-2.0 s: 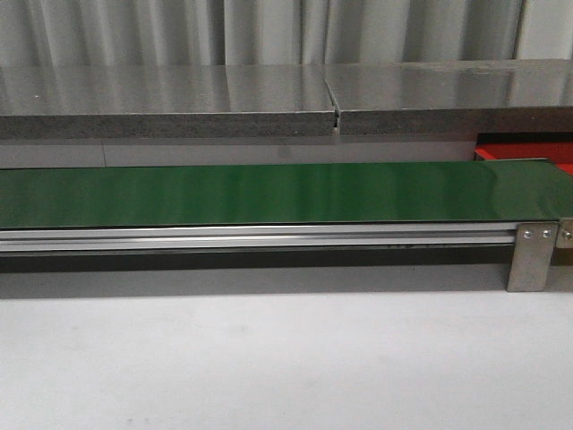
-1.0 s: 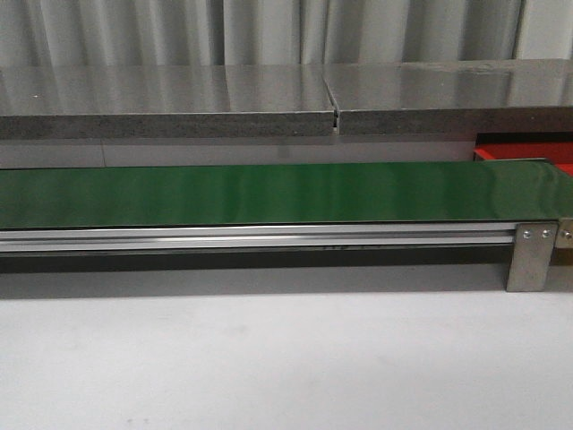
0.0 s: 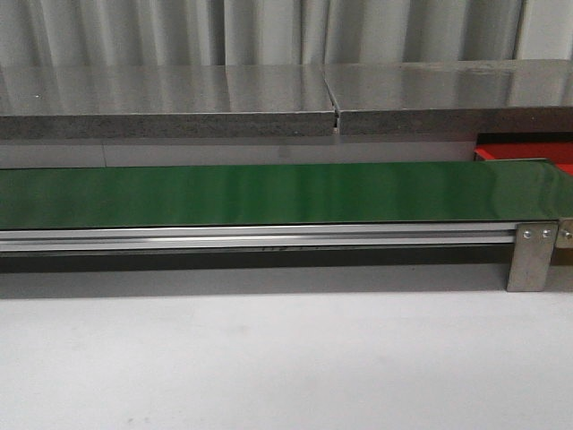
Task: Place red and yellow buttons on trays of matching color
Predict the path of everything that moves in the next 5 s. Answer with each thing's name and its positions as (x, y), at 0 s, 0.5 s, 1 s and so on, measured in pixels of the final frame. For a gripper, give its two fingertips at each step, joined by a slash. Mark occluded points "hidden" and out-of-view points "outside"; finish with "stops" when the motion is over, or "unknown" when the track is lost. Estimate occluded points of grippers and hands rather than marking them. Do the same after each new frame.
red push button: hidden hidden hidden hidden hidden (2, 181) (16, 178) (40, 174) (64, 170) (92, 170) (121, 169)

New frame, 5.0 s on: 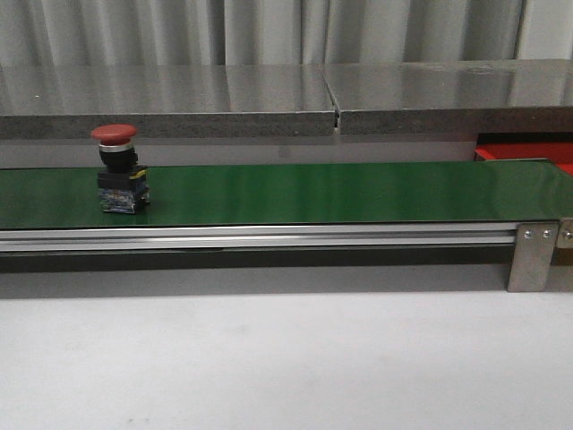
red push button: (121, 169) (151, 169) (181, 168) (210, 168) (237, 168) (267, 167) (295, 167) (325, 166) (355, 166) (385, 165) (416, 165)
yellow push button: hidden hidden hidden hidden hidden hidden (2, 181) (11, 176) (33, 172) (62, 172) (93, 171)
robot's right gripper: outside outside outside outside outside outside outside outside outside outside (458, 126)/(510, 123)

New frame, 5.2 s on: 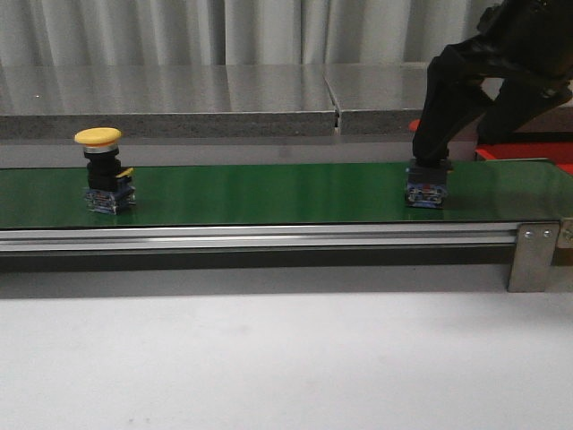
red push button: (429, 165) (458, 164) (501, 143) (544, 121) (561, 128) (565, 152) (566, 157) stops
yellow push button: (106, 171) (138, 170) (166, 170) (194, 169) (222, 169) (251, 169) (283, 168) (311, 168) (341, 167) (371, 166) (401, 166)
robot's right gripper: (438, 138)/(488, 134) (438, 144)/(464, 141) (508, 34)/(534, 35) (564, 81)/outside (543, 124)/(567, 124) (544, 152)/(567, 151) (542, 110)/outside (567, 11)/outside (546, 49)/outside (465, 130)/(505, 124) (415, 144)/(456, 134)

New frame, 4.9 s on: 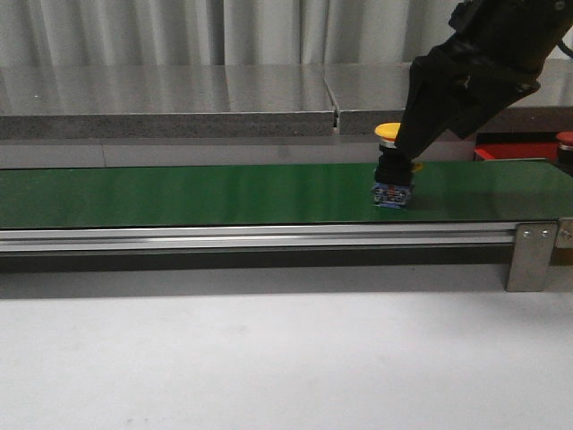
yellow push button: (395, 166) (424, 165) (449, 154) hidden hidden hidden hidden hidden hidden hidden hidden
robot's right gripper: (418, 138)/(459, 128) (409, 147)/(449, 138) (428, 137)/(452, 133) outside outside outside outside outside outside outside outside

